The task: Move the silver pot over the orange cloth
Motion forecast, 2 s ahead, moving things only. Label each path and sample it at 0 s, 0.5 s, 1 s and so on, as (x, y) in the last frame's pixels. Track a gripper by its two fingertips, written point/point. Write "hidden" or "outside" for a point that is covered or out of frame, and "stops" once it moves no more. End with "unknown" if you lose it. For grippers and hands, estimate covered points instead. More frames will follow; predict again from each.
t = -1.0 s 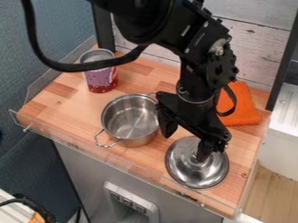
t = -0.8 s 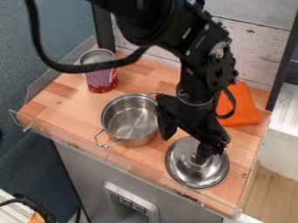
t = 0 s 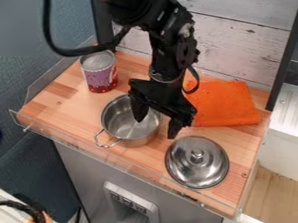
silver pot: (131, 120) (131, 120) (136, 116) (159, 95) (202, 90)
black robot gripper: (139, 122)/(170, 139) (148, 130)/(167, 141) (156, 129)/(163, 132) (182, 109)/(188, 113) (223, 106)/(229, 110)

